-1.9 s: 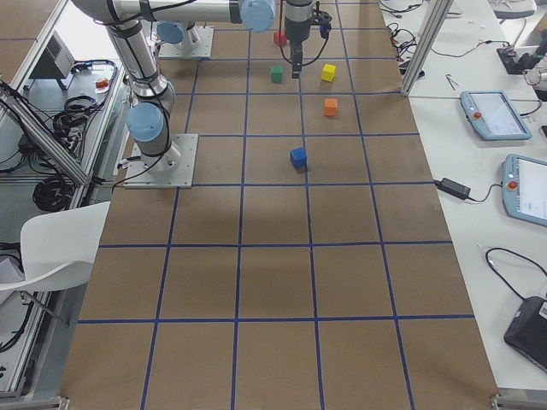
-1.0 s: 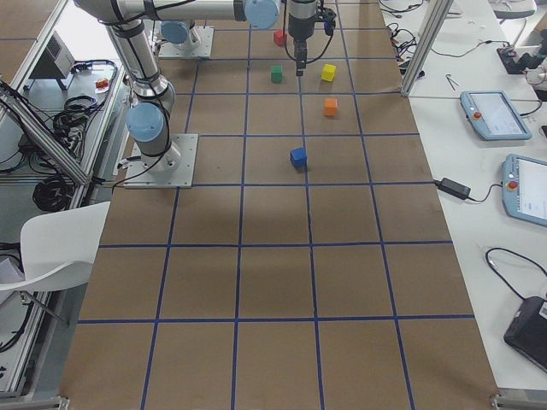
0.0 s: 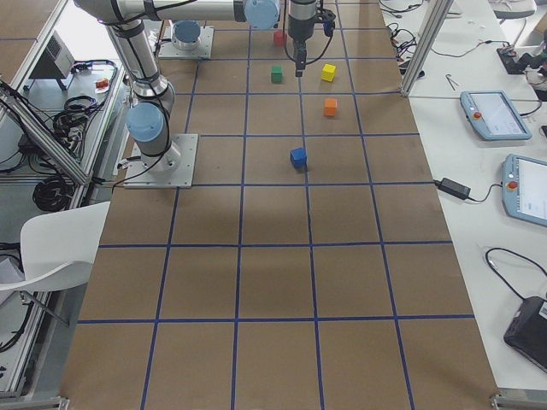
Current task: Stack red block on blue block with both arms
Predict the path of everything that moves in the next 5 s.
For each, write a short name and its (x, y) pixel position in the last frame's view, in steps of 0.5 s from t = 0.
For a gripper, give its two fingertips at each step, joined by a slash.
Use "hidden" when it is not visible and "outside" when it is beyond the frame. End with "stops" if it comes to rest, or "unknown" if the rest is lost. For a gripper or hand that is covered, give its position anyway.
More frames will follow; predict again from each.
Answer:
red block: (279, 38) (279, 38) (279, 38) (279, 38) (285, 33) (291, 52) (296, 71) (294, 86) (291, 99) stops
left gripper: (279, 30)/(279, 24) (280, 36)/(280, 30) (280, 38)/(280, 32) (280, 39)/(280, 34) (286, 35)/(286, 31) (291, 54)/(291, 50) (296, 74)/(296, 69) (294, 88)/(294, 83) (291, 100)/(291, 94) (292, 82)/(292, 76) outside

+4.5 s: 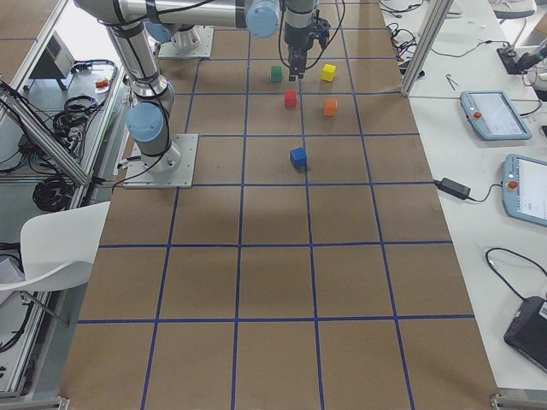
red block: (291, 99) (291, 99) (291, 99) (291, 99) (291, 99) (293, 109) (297, 120) (299, 132) (296, 148) (299, 148) (301, 148)
right gripper: (301, 79)/(300, 73) (296, 83)/(296, 77) (292, 88)/(292, 82) (290, 95)/(290, 89) (291, 102)/(291, 96) (295, 112)/(293, 106) (299, 123)/(296, 117) (303, 134)/(298, 128) (300, 150)/(295, 144) stops

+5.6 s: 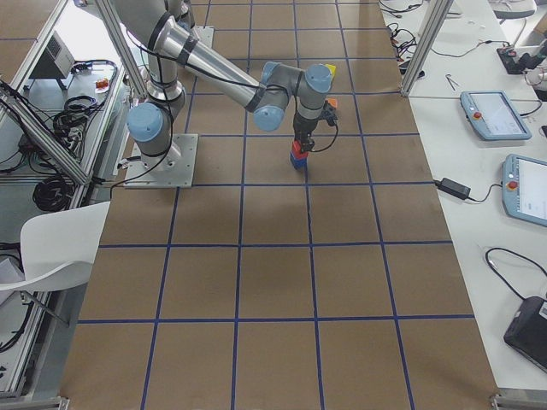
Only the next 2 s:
right gripper: (304, 152)/(298, 145) (306, 145)/(300, 138) (308, 136)/(302, 128) (312, 108)/(308, 101) (315, 80)/(315, 73)

